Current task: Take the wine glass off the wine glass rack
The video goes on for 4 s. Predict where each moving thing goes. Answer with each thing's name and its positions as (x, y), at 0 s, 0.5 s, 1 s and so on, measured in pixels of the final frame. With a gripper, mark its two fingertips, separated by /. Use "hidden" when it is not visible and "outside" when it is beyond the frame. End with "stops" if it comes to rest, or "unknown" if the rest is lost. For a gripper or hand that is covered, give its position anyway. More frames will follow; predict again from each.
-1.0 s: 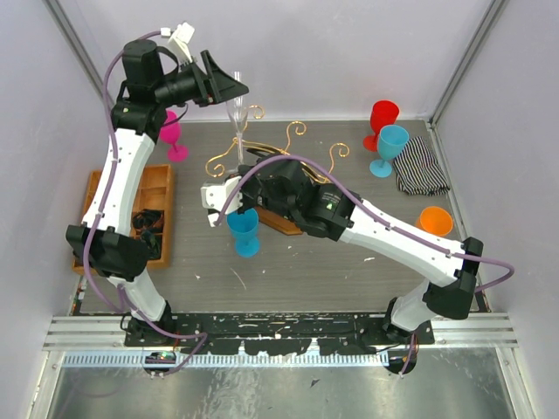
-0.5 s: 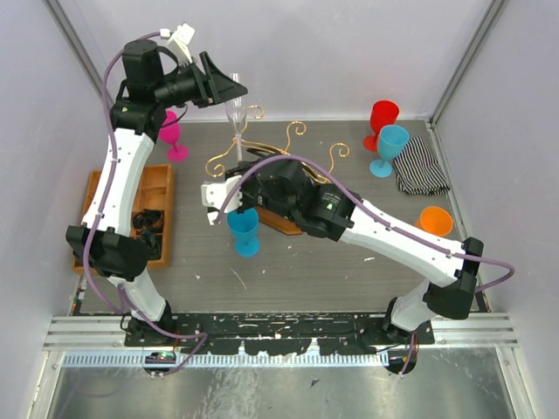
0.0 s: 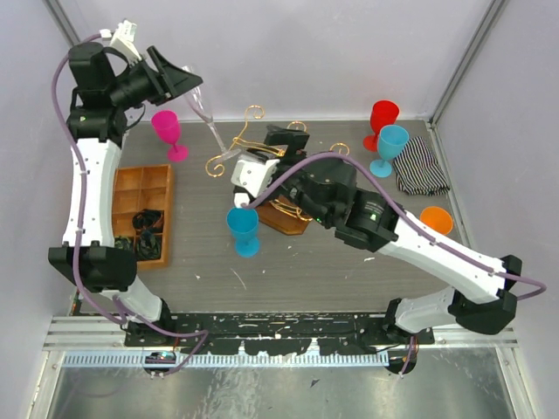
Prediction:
clear wine glass: (205, 112) (178, 133) (181, 151) (188, 163) stops
robot's left gripper: (189, 84)/(200, 79) (152, 94)/(170, 90) (155, 121)/(173, 117) (166, 134)/(184, 131) (163, 145)/(180, 139) (162, 145)/(180, 138) (161, 149)/(188, 138) (142, 154)/(171, 139) (131, 162)/(162, 145)
robot's right gripper: (252, 166)/(267, 126) (270, 164)/(292, 128) (317, 121)/(358, 106) (326, 136)/(364, 131) (329, 143)/(365, 138) (331, 142)/(368, 139) (332, 142)/(368, 138) (326, 138)/(361, 138) (322, 140)/(356, 140)

